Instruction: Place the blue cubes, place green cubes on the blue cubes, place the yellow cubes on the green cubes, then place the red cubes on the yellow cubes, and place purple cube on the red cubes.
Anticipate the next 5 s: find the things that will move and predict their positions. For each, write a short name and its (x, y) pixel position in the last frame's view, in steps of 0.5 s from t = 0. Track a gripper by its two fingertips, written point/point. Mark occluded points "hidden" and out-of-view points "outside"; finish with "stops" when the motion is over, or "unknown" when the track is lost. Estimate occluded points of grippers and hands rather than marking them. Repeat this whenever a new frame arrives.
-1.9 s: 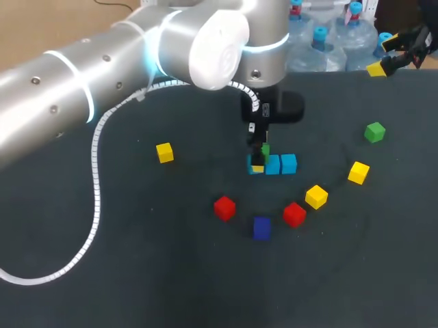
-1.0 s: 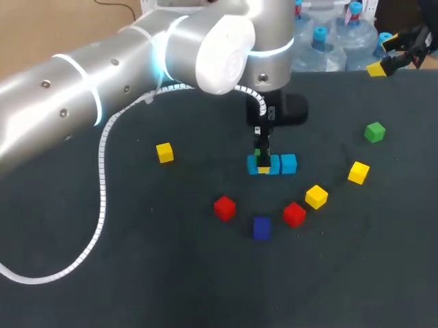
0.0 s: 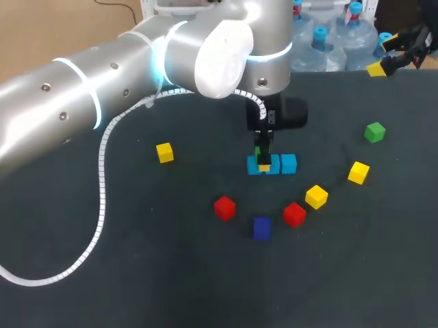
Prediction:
robot's left gripper: (265, 156)/(265, 169) (265, 154)/(265, 171) (264, 131)/(264, 159) (259, 121)/(259, 150) (259, 101)/(257, 130) (233, 76)/(241, 105) (198, 98)/(203, 130) (207, 101)/(211, 132) (188, 100)/(202, 127) (190, 91)/(214, 113) (189, 76)/(212, 97)

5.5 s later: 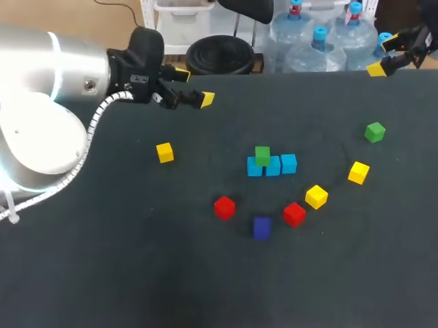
green cube: (375, 133) (375, 133) (375, 133) (375, 133) (372, 130) (374, 135) (371, 135) (359, 122) (339, 127) (315, 132) (306, 144)
robot's right gripper: (370, 71)/(384, 49) (360, 109)/(367, 85) (385, 121)/(378, 94) (392, 146)/(376, 122) (386, 146)/(371, 122) (382, 141)/(373, 127) (376, 138)/(372, 130) (363, 125)/(360, 117) (343, 131)/(342, 122) (318, 136)/(317, 126) (309, 150)/(307, 139)

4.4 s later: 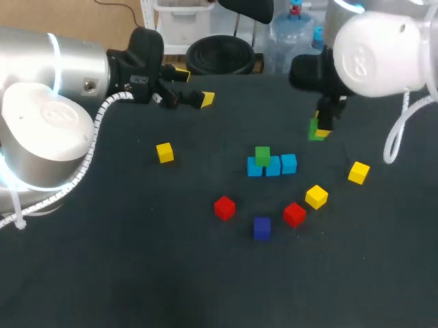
green cube: (317, 130) (308, 143) (300, 146) (292, 150) (286, 154) stops
robot's right gripper: (321, 134)/(321, 124) (313, 147)/(311, 136) (298, 151)/(297, 141) (292, 154)/(289, 145) (291, 158)/(289, 149) stops

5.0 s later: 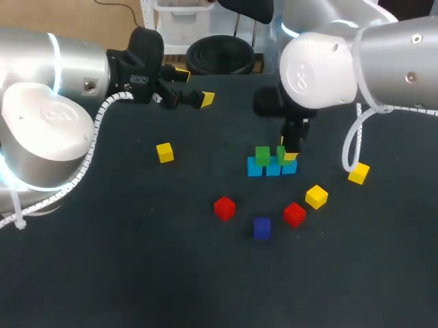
yellow cube: (359, 173) (359, 173) (359, 173) (359, 173) (359, 173) (359, 173) (357, 176) (344, 158) (331, 141) (315, 131) (295, 141)
robot's right gripper: (289, 158)/(287, 149) (290, 162)/(286, 147) (304, 151)/(300, 126) (336, 153)/(339, 128) (352, 167)/(357, 143) (364, 187)/(369, 162) (363, 188)/(367, 171) (359, 179)/(361, 170) (355, 147)/(352, 137) (324, 133)/(318, 124) (305, 140)/(299, 132)

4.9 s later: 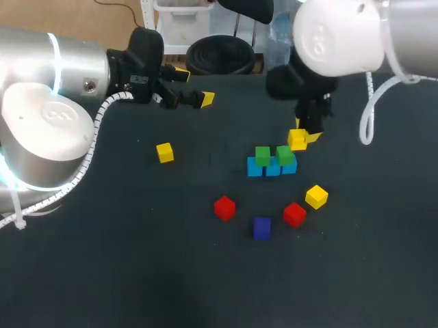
green cube: (263, 156) (263, 156) (263, 156) (263, 156) (263, 156) (263, 156) (261, 156) (256, 155) stops
yellow cube: (298, 139) (288, 144) (278, 148) (276, 147) (276, 146) (276, 146) (274, 149) (258, 176) (252, 185) stops
robot's right gripper: (309, 141)/(303, 132) (296, 147)/(290, 139) (288, 150)/(283, 141) (286, 149)/(282, 140) (287, 148)/(283, 139) (287, 148)/(282, 140) (287, 149)/(282, 139) (291, 155)/(278, 132) (289, 152)/(277, 128) (282, 162)/(274, 144) (262, 159)/(263, 140)

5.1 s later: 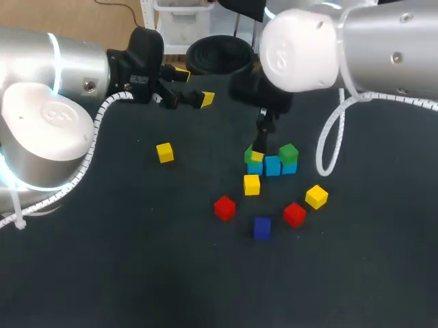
green cube: (254, 155) (254, 155) (254, 156) (256, 156) (260, 155) (263, 156) stops
robot's right gripper: (258, 159)/(262, 140) (253, 163)/(257, 147) (252, 161)/(254, 151) (255, 160)/(256, 151) (262, 158)/(262, 149) (263, 158)/(263, 149) (264, 160)/(264, 151) (268, 159)/(265, 135) (308, 150)/(292, 123) (304, 164)/(285, 137) (297, 159)/(292, 150)

